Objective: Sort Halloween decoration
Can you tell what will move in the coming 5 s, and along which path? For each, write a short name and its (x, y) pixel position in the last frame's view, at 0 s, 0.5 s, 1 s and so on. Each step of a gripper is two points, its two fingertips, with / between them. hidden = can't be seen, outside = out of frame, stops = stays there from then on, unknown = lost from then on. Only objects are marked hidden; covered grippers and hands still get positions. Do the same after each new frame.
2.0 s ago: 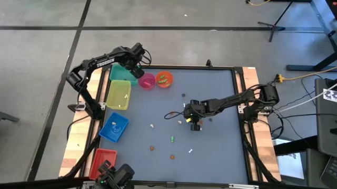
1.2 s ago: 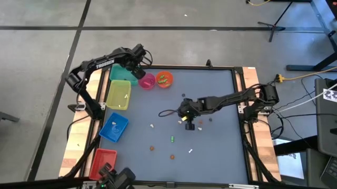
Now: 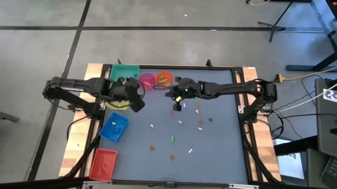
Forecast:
small pink decoration: (164, 95) (153, 82) (145, 79) (146, 77) (146, 78) (148, 80) stops
robot's left gripper: (138, 90)/(142, 95) (141, 102)/(144, 108) (141, 102)/(144, 108) (141, 103)/(145, 108) (141, 103)/(145, 108) (141, 103)/(145, 108) (142, 103)/(145, 108) (146, 104)/(149, 110) (156, 116)/(157, 122) (157, 122)/(156, 128) (154, 122)/(153, 128)
robot's right gripper: (166, 95)/(166, 94) (155, 81)/(155, 81) (145, 79)/(145, 78) (147, 75)/(147, 75) (147, 76)/(148, 75) (148, 77)/(149, 75) (148, 80)/(150, 75) (161, 83)/(162, 77) (176, 96)/(176, 90) (188, 104)/(189, 98) (188, 110)/(188, 103)

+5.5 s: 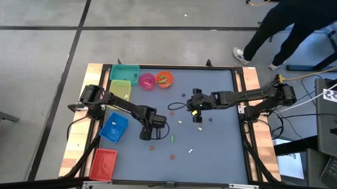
robot's left gripper: (152, 124)/(150, 129) (152, 124)/(151, 130) (153, 123)/(152, 129) (153, 124)/(153, 129) (152, 125)/(152, 128) (152, 126)/(152, 128) (152, 126)/(152, 127) (152, 126)/(152, 127) (136, 127)/(136, 128) (118, 126)/(118, 127) (116, 127)/(117, 130)

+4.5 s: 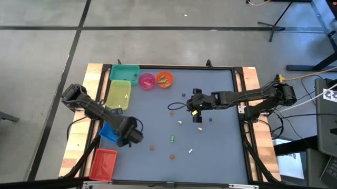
robot's left gripper: (118, 126)/(118, 127) (116, 127)/(117, 130) (116, 126)/(118, 131) (116, 126)/(119, 132) (135, 136)/(139, 141) (155, 142)/(158, 147) (153, 145)/(156, 151) (152, 147)/(155, 152) stops

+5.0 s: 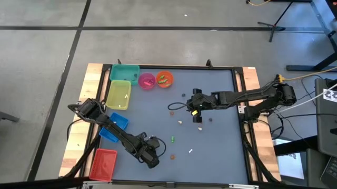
robot's left gripper: (152, 148)/(153, 150) (153, 148)/(154, 151) (156, 148)/(157, 151) (141, 145)/(142, 148) (122, 152)/(123, 155) (105, 163)/(107, 165) (99, 165)/(101, 167) (98, 164)/(103, 168) (98, 164)/(103, 168) (101, 162)/(106, 167) (101, 162)/(106, 167)
robot's right gripper: (187, 110)/(187, 103) (187, 110)/(187, 103) (187, 110)/(187, 103) (187, 110)/(187, 103) (187, 110)/(187, 103) (187, 110)/(187, 103) (187, 110)/(187, 103) (187, 110)/(187, 103) (187, 110)/(187, 103) (187, 110)/(187, 103) (180, 118)/(178, 112)

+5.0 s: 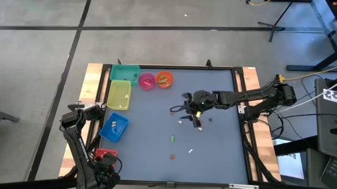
small green decoration: (172, 139) (172, 139) (172, 139) (172, 139) (172, 139) (172, 139) (172, 140) (171, 141) (165, 138) (157, 129) (156, 110)
robot's left gripper: (101, 162)/(106, 167) (103, 161)/(108, 166) (105, 161)/(110, 165) (106, 160)/(111, 165) (106, 160)/(111, 165) (106, 160)/(111, 165) (106, 160)/(111, 165) (106, 161)/(111, 165) (120, 157)/(125, 161) (126, 152)/(131, 157) (128, 151)/(132, 156)
robot's right gripper: (180, 118)/(178, 112) (179, 135)/(175, 130) (176, 140)/(172, 134) (175, 141)/(171, 136) (174, 141)/(171, 137) (174, 141)/(171, 137) (173, 140)/(172, 138) (173, 140)/(172, 138) (166, 139)/(165, 138) (160, 130)/(159, 128) (161, 109)/(160, 107)

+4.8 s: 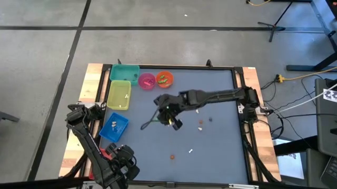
small green decoration: (154, 120) (158, 96) (162, 78) (162, 80) (162, 80) (163, 81) stops
robot's left gripper: (127, 152)/(131, 156) (132, 147)/(136, 152) (139, 138)/(144, 142) (144, 129)/(149, 134) (145, 127)/(150, 132) (145, 126)/(150, 131) (148, 118)/(152, 123) (154, 108)/(158, 113) (179, 112)/(180, 118) (184, 114)/(183, 120) (185, 122)/(184, 127)
robot's right gripper: (159, 119)/(158, 117) (162, 93)/(161, 91) (165, 83)/(165, 81) (166, 81)/(166, 79) (166, 81)/(166, 79) (167, 82)/(166, 77) (183, 83)/(182, 78) (197, 81)/(197, 75) (213, 89)/(213, 83) (212, 98)/(213, 92) (208, 102)/(209, 97)

